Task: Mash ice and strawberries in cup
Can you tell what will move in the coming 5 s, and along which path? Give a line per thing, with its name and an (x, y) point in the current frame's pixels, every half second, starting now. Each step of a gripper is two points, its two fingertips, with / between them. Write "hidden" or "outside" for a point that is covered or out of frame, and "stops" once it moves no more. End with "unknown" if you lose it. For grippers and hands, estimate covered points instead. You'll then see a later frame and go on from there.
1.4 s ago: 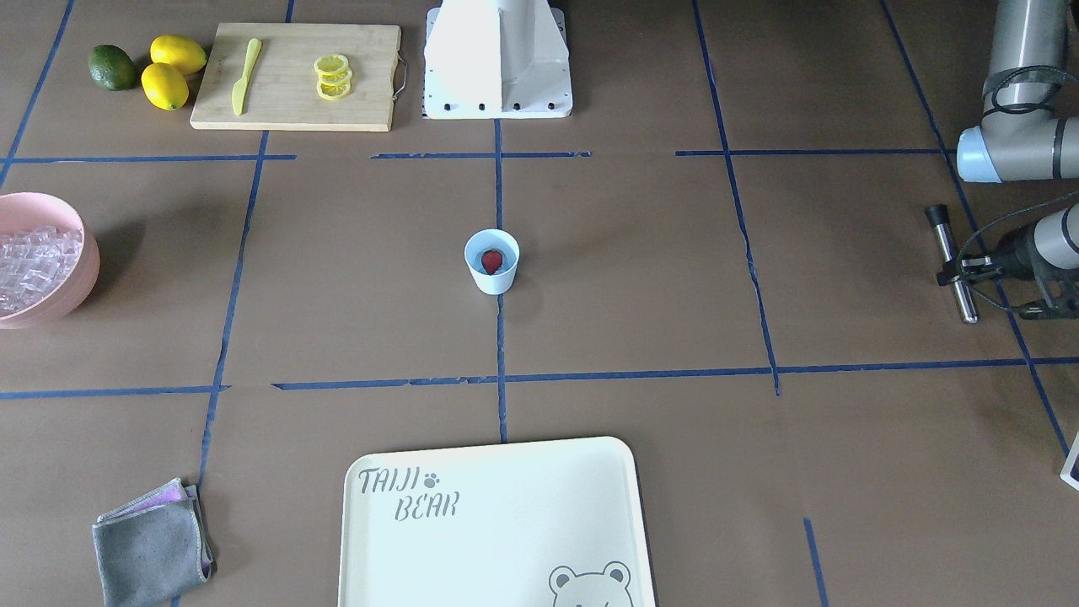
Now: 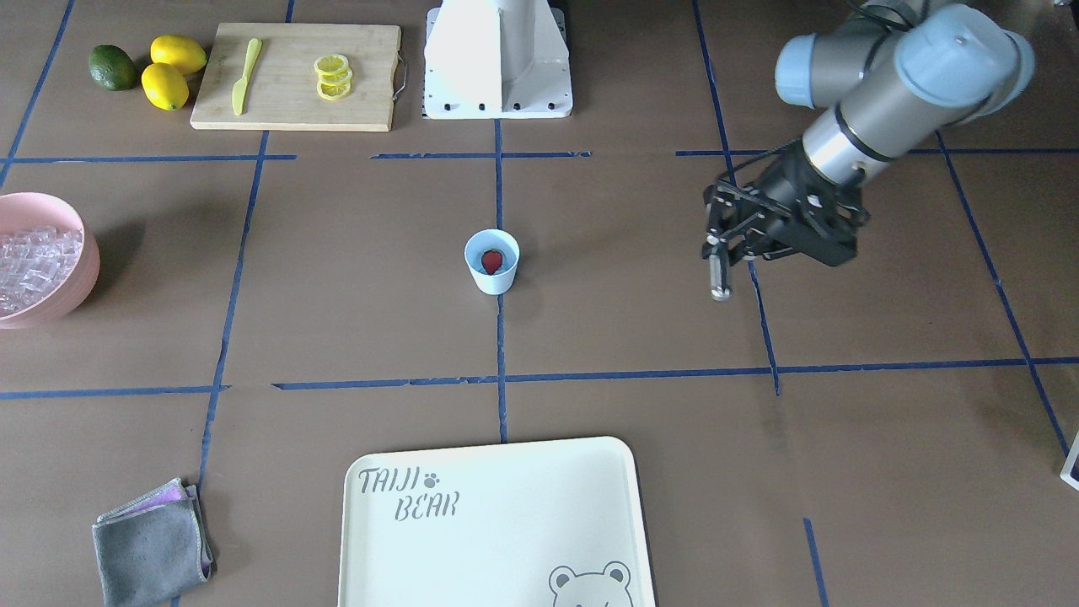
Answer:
steel muddler with black tip: (718, 250) (644, 231) (570, 213) (496, 195) (483, 208) (476, 224) (472, 208) (468, 191) (554, 212) (671, 246) (781, 267)
robot's left gripper: (732, 269)/(714, 260) (581, 240)/(562, 224) (511, 216)/(492, 201) (491, 199)/(473, 186) (475, 214)/(458, 202) (473, 225)/(457, 214) (473, 224)/(457, 213) (463, 195)/(446, 182) (495, 195)/(475, 184) (619, 280)/(596, 270) (805, 306)/(784, 299)

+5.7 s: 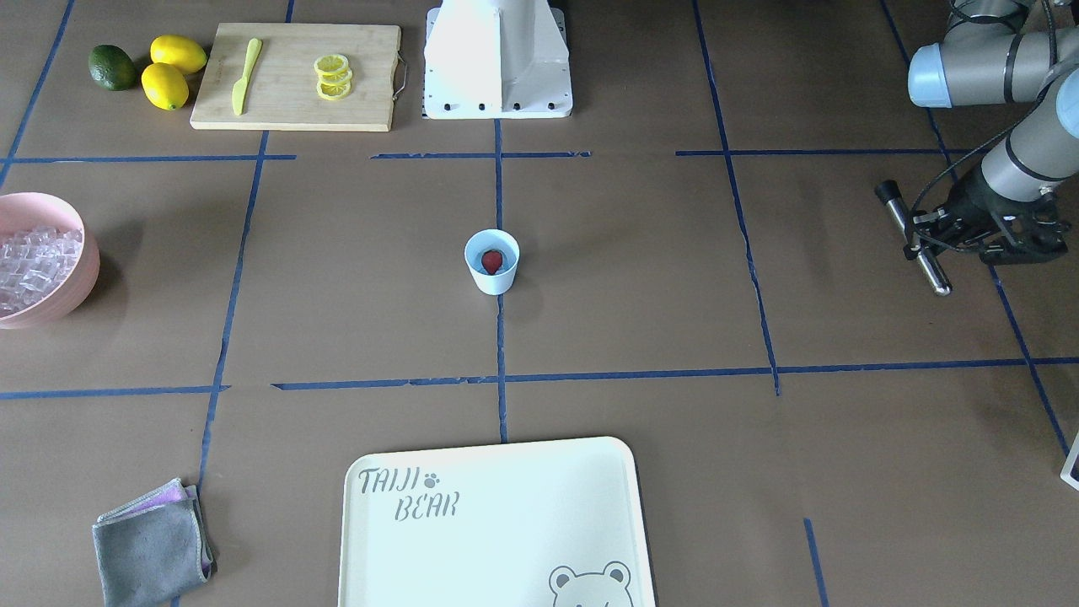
steel muddler with black tip: (914, 238) (928, 239) (941, 241) (938, 244) stops
robot's left gripper: (924, 256)/(906, 256) (944, 251)/(927, 253) (948, 258)/(931, 260) (948, 259)/(931, 261) (974, 259)/(922, 263) (1062, 251)/(1002, 249) outside/(1062, 215) outside/(1067, 188) outside/(1073, 195) outside/(1077, 200) outside

